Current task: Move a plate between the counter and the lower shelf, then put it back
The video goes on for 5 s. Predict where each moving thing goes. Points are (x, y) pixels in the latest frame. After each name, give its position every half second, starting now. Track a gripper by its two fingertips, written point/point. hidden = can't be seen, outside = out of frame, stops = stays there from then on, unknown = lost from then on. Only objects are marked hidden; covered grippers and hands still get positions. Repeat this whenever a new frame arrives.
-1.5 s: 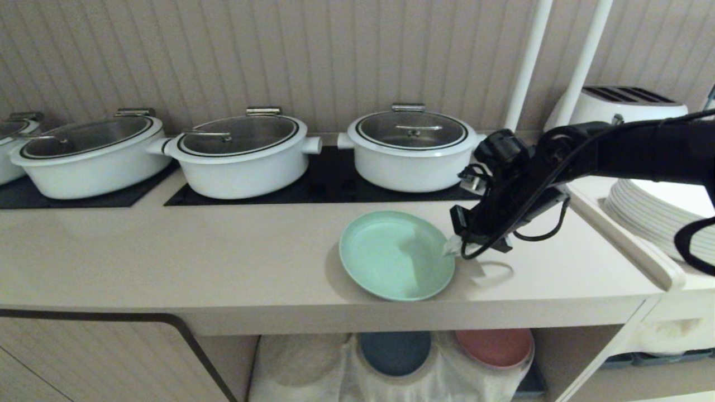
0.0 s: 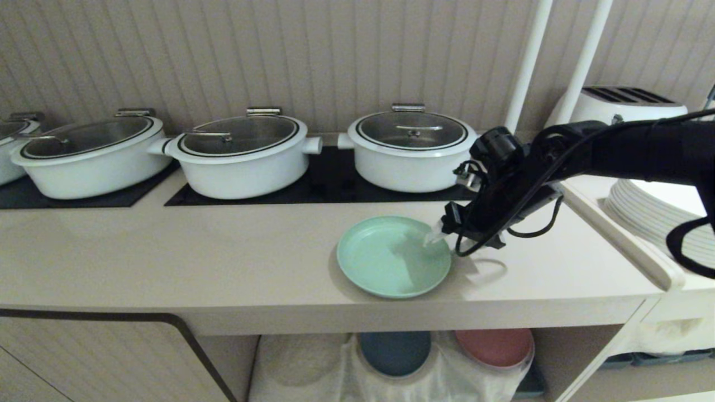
robot's right gripper: (429, 245)/(459, 254) (430, 239)/(468, 251) (438, 230)/(481, 245) (458, 234)/(486, 243) (495, 245)/(497, 246) (540, 244)/(542, 244) (635, 256)/(637, 256) (707, 302)/(709, 302) outside outside outside

